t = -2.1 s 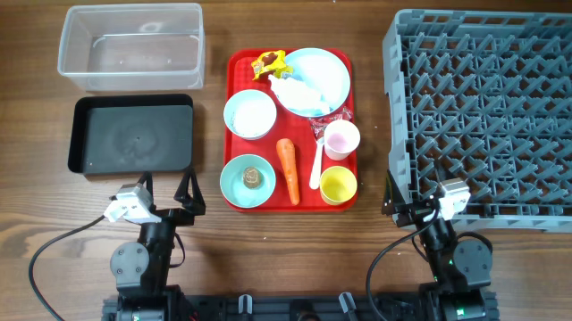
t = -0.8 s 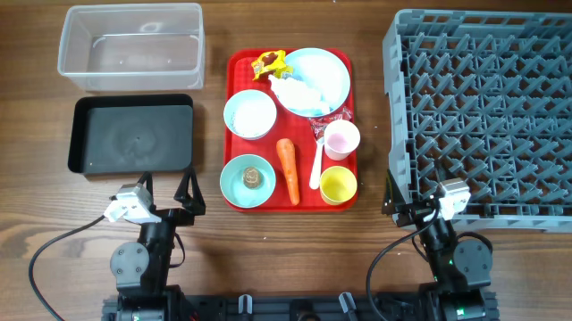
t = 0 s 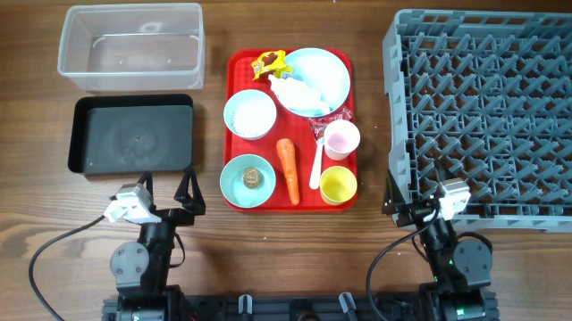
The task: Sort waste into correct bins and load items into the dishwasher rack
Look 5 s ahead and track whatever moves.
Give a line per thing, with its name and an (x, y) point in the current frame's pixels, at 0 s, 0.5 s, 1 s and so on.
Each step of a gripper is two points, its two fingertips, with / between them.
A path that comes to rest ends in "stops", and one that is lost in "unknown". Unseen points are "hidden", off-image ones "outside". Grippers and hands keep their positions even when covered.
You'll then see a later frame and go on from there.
yellow snack wrapper: (271, 64) (271, 64) (271, 64) (271, 64) (271, 64) (271, 64) (271, 64) (271, 64) (281, 67) (270, 52) (255, 29)
robot's left gripper: (150, 172)/(190, 167) (150, 172)/(190, 167) (150, 172)/(190, 167) (146, 166)/(188, 163) (141, 123)/(190, 123) (158, 65)/(206, 64) (199, 39)/(240, 42) (258, 42)/(297, 54) (263, 60)/(285, 67) (274, 63)/(274, 63) (249, 26)/(249, 26)
robot's right gripper: (388, 170)/(434, 161) (391, 169)/(437, 161) (389, 169)/(436, 161) (388, 170)/(436, 153) (384, 147)/(436, 121) (380, 124)/(429, 104) (371, 117)/(416, 106) (370, 121)/(414, 110) stops

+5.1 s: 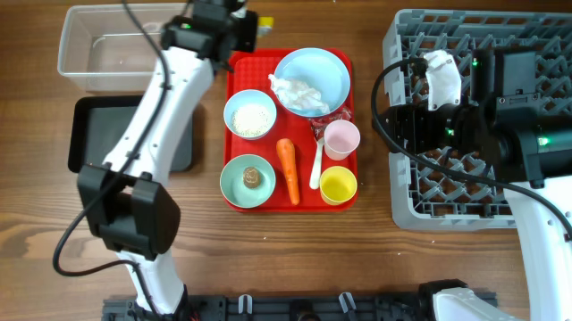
yellow snack wrapper: (253, 26) (180, 36) (144, 69) (144, 69) (144, 69) (144, 69) (144, 69) (144, 69) (144, 69) (140, 71) (139, 72)
crumpled white napkin: (298, 94) (298, 94) (298, 94) (298, 94) (298, 94) (300, 94) (305, 83) (274, 37) (177, 45) (148, 55) (144, 60)
robot's left gripper: (238, 24)/(238, 24) (150, 22)/(150, 21) (133, 30)/(178, 27) (247, 37)/(285, 49) (284, 73)/(314, 88) (291, 86)/(309, 95) (300, 90)/(300, 90) (244, 13)/(244, 13) (136, 11)/(157, 10) (172, 41)/(211, 40) (267, 94)/(303, 99)

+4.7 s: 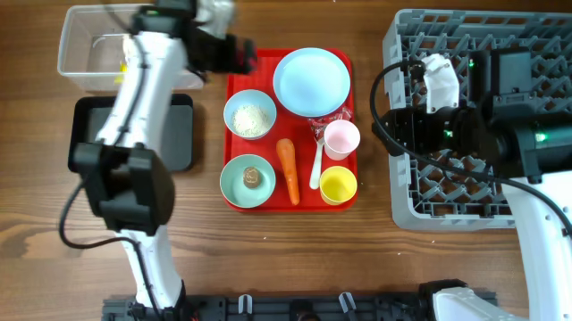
red candy wrapper: (330, 120) (330, 120) (330, 120) (330, 120) (333, 118) (337, 115) (294, 92) (220, 55) (161, 25) hidden (181, 52)
robot's left gripper: (226, 65)/(264, 68) (275, 104)/(310, 105) (304, 115)/(331, 115) (303, 124)/(325, 122) (316, 128)/(331, 126) (325, 127)/(326, 127) (322, 114)/(322, 114) (185, 40)/(186, 40) (132, 48)/(166, 27) (186, 54)/(223, 45) (240, 96)/(274, 101)

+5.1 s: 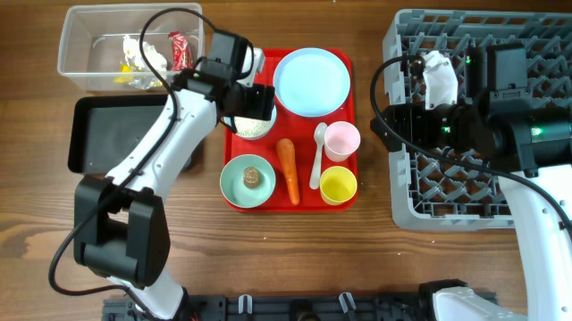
light blue bowl: (250, 114) (250, 114) (250, 114) (250, 113) (245, 111) (217, 106) (176, 115) (155, 124) (149, 124) (155, 126) (163, 119)
white rice: (250, 119) (250, 119) hidden hidden hidden hidden (150, 128) (148, 130) (140, 137) (142, 148) (154, 148)
robot's left gripper: (242, 100)/(273, 105) (251, 113)/(277, 119) (263, 123)/(281, 128) (274, 122)/(275, 122) (270, 114)/(270, 114) (259, 97)/(259, 97) (182, 99)/(182, 99) (168, 111)/(168, 111) (144, 104)/(144, 104) (155, 112)/(155, 111) (152, 100)/(152, 100)

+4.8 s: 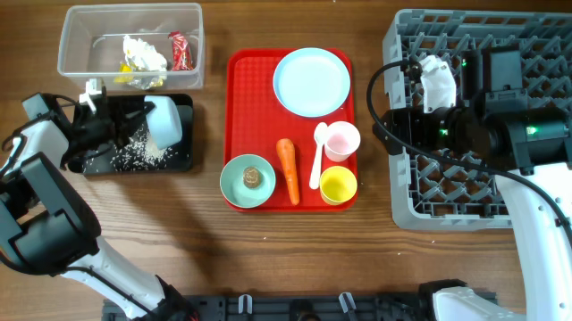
light blue bowl: (163, 122) (164, 115) (164, 114) (166, 108) (198, 107) (244, 108) (252, 113) (251, 118) stops
white rice: (151, 150) (158, 145) (160, 144) (161, 142) stops
robot's left gripper: (154, 105)/(154, 105) (151, 99)/(151, 99) (151, 98)/(151, 98) (151, 98)/(151, 98) (205, 72)/(205, 72) (271, 104)/(271, 104) (270, 120)/(270, 120) (259, 114)/(280, 120) (262, 136)/(282, 143) (264, 178)/(277, 182) (270, 186)/(270, 186)

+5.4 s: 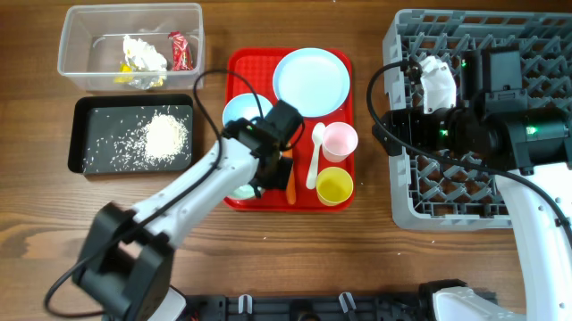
mint green bowl: (242, 172) (185, 139) (137, 131) (139, 115) (125, 109) (144, 104) (211, 121) (239, 148) (250, 163) (255, 167) (256, 167)
brown mushroom: hidden hidden (136, 136) hidden hidden (91, 152) stops
robot's left gripper: (270, 176)/(270, 176) (214, 130)/(214, 130) (151, 117)/(151, 117) (143, 104)/(143, 104) (121, 100)/(121, 99) (128, 97)/(128, 97) (238, 124)/(238, 124) (268, 160)/(269, 160) (274, 171)/(277, 172) (264, 173)/(280, 179) (265, 137)/(293, 145)
robot's right gripper: (374, 130)/(414, 123) (374, 130)/(414, 123) (374, 130)/(414, 123) (374, 130)/(414, 123) (374, 130)/(414, 123) (374, 130)/(414, 123) (374, 129)/(414, 123) (374, 130)/(414, 123) (374, 129)/(414, 122) (372, 126)/(412, 119) (344, 125)/(376, 120)

